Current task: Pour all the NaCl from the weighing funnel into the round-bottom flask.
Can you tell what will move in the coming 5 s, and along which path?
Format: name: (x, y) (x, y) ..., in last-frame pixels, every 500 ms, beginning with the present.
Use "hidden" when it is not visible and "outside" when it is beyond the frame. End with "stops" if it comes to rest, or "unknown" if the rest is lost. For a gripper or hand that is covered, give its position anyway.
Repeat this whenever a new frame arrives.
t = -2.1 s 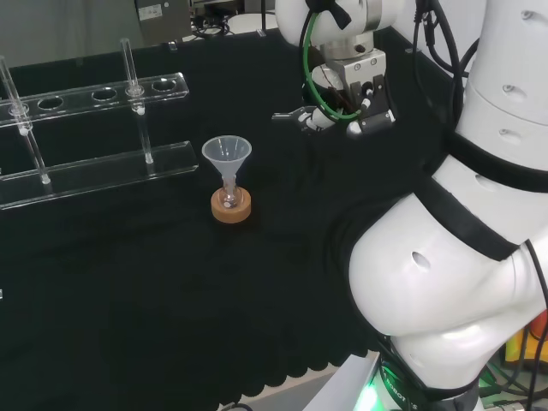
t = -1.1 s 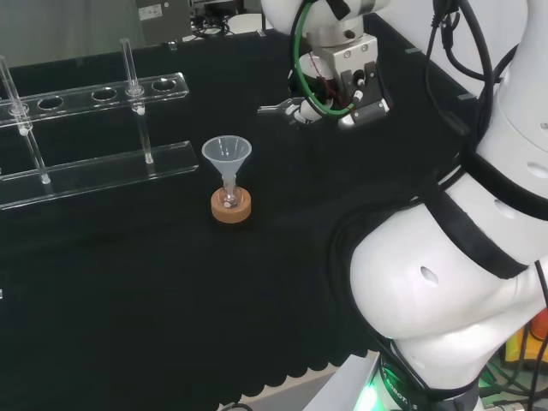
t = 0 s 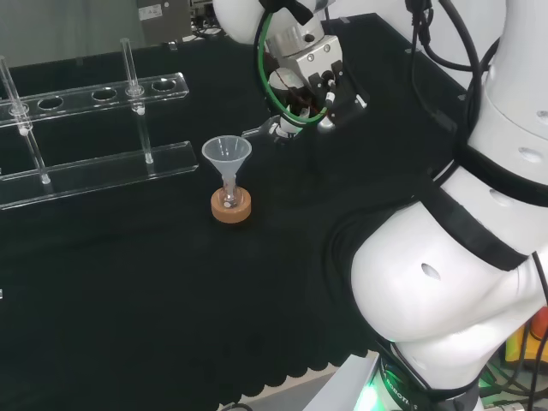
glass weighing funnel: (266, 127) (264, 129) (259, 131) (262, 129) (254, 126) (253, 126) (250, 127) (249, 129) (248, 129) (247, 129) (244, 128)
robot's hand: (288, 135) (286, 136) (281, 137) (286, 133) (278, 127) (276, 126) (273, 127) (272, 126) (272, 124) (269, 121) (265, 118)

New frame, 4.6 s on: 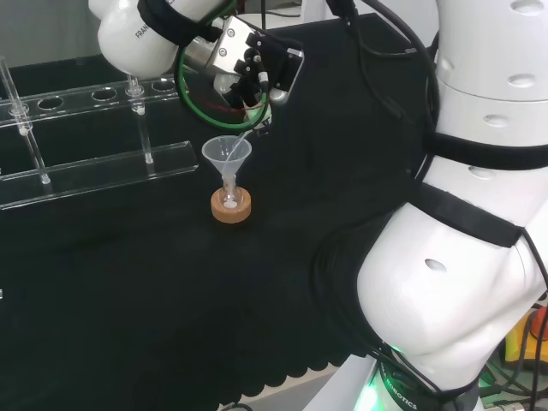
glass weighing funnel: (247, 128) (244, 127) (241, 126) (239, 128) (238, 129) (238, 129) (237, 129) (238, 127) (243, 120) (252, 111) (258, 105)
robot's hand: (268, 121) (264, 117) (263, 111) (260, 111) (259, 109) (260, 107) (261, 107) (260, 107) (264, 104) (273, 99) (284, 92)

